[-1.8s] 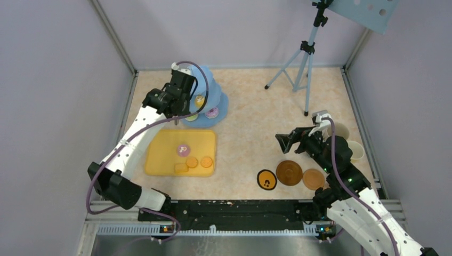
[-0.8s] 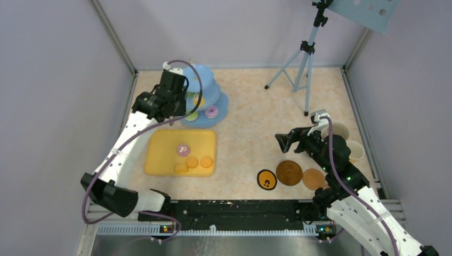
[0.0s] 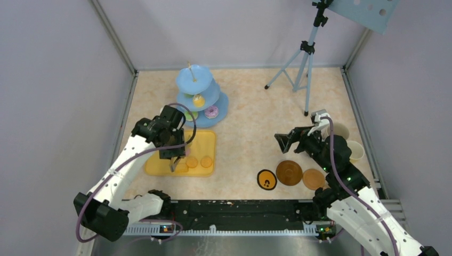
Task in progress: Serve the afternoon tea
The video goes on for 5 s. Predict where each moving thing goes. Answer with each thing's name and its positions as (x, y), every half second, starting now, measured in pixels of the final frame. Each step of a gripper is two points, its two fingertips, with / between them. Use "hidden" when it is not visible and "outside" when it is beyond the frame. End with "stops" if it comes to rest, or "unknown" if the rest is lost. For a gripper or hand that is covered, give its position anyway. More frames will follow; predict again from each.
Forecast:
metal tongs: (179, 158) (178, 157) (179, 149) (201, 115) (208, 100) (208, 99) (209, 110) (191, 154) (197, 163) (198, 163) (196, 151)
pink cake: (184, 150) (184, 150) (186, 143) hidden hidden hidden (213, 90) stops
round orange biscuit: (206, 162) (206, 162) (206, 162) (206, 162) (206, 162) (206, 162) (206, 162) (206, 162) (206, 162) (207, 161) (205, 146)
robot's left gripper: (172, 158)/(183, 156) (169, 159)/(180, 158) (175, 150)/(182, 149) (199, 115)/(206, 116) (205, 98)/(211, 99) (203, 98)/(213, 99) (196, 112)/(206, 113) (181, 155)/(192, 157) (187, 162)/(197, 164) (190, 163)/(199, 165) (190, 156)/(197, 157)

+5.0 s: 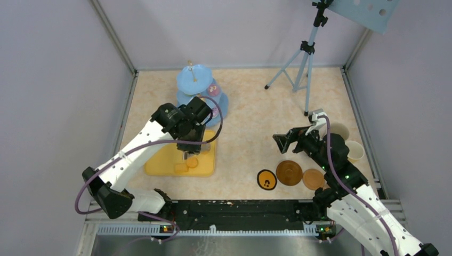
metal tongs: (196, 151) (201, 96) (198, 85) (198, 86) (198, 92) (192, 147) (189, 159) (188, 160) (186, 163) (185, 165) (189, 143)
round orange biscuit: (205, 146) (209, 77) hidden hidden (205, 74) stops
round orange biscuit: (192, 162) (192, 162) (192, 162) (192, 162) (192, 162) (192, 162) (192, 162) (193, 163) (193, 162) (194, 161) (198, 138)
robot's left gripper: (190, 152)/(197, 153) (194, 98)/(201, 98) (192, 85)/(200, 86) (192, 87)/(203, 88) (186, 95)/(197, 97) (182, 147)/(193, 149) (179, 160)/(189, 161) (177, 161)/(188, 162) (177, 164)/(186, 166) (178, 167)/(186, 168) (183, 145)/(190, 146)

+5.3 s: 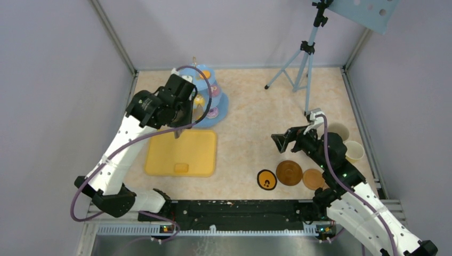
metal tongs: (188, 122) (181, 99) (176, 94) (173, 105) (171, 117) (174, 139) (180, 158) (185, 162) (192, 156) (192, 148) (181, 146)
round orange biscuit: (196, 112) hidden hidden hidden (188, 77) stops
robot's left gripper: (182, 123)/(189, 123) (172, 87)/(180, 87) (177, 83)/(183, 83) (175, 89)/(189, 89) (161, 95)/(176, 93) (165, 143)/(177, 141) (172, 162)/(182, 159) (174, 167)/(184, 165) (185, 161)/(194, 158) (180, 147)/(190, 144) (171, 153)/(182, 148)
robot's right gripper: (272, 135)/(290, 128) (272, 135)/(290, 129) (272, 135)/(290, 129) (272, 135)/(290, 129) (272, 135)/(289, 129) (266, 138)/(282, 131) (264, 140)/(280, 132) (264, 140)/(280, 132) (264, 139)/(280, 131) (240, 151)/(251, 150) (212, 153)/(220, 154)

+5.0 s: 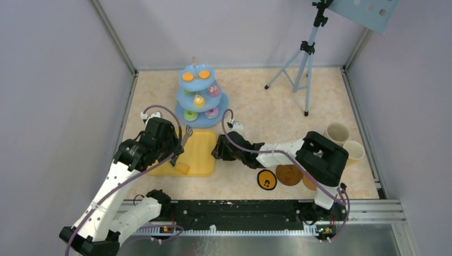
metal tongs: (182, 146) (180, 151) (180, 159) (179, 163) (179, 164) (182, 166) (186, 169) (192, 173) (196, 173) (194, 163) (191, 158)
robot's left gripper: (171, 153)/(182, 148) (170, 159)/(181, 153) (170, 170)/(180, 162) (174, 171)/(181, 164) (173, 171)/(182, 164) (178, 172)/(186, 166) (181, 173)/(189, 167) (189, 175)/(195, 172) (192, 174)/(199, 170) (189, 171)/(195, 169) (188, 154)/(194, 153)

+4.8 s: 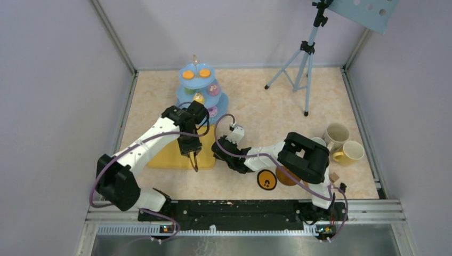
metal tongs: (192, 154) (187, 166) (190, 169) (194, 170) (190, 170) (170, 172) (164, 168) (164, 168) (168, 166) (172, 163) (172, 163)
robot's left gripper: (189, 156)/(196, 154) (182, 165)/(193, 164) (185, 168)/(195, 167) (190, 169)/(197, 168) (189, 166)/(193, 165) (184, 158)/(188, 157) (171, 155)/(188, 150) (170, 157)/(182, 154) (176, 151)/(177, 150) (176, 135)/(181, 134) (164, 148)/(180, 143)
robot's right gripper: (216, 148)/(216, 148) (216, 148)/(216, 148) (216, 148)/(216, 148) (216, 148)/(216, 148) (214, 146)/(218, 147) (218, 144)/(232, 146) (212, 148)/(225, 146) (214, 155)/(226, 151) (215, 155)/(226, 152) stops

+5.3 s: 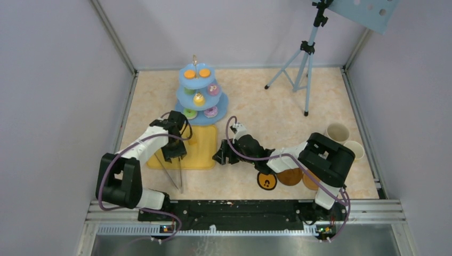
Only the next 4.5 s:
metal tongs: (172, 164) (171, 163) (175, 150) (176, 156) (176, 156) (176, 156) (175, 157) (177, 152) (184, 151) (189, 152)
robot's left gripper: (172, 161)/(181, 158) (178, 157)/(178, 157) (178, 143)/(181, 142) (163, 146)/(182, 138) (166, 166)/(183, 155) (171, 168)/(187, 158) (170, 168)/(183, 161) (173, 157)/(182, 152) (178, 160)/(186, 156) (185, 158)/(195, 156)

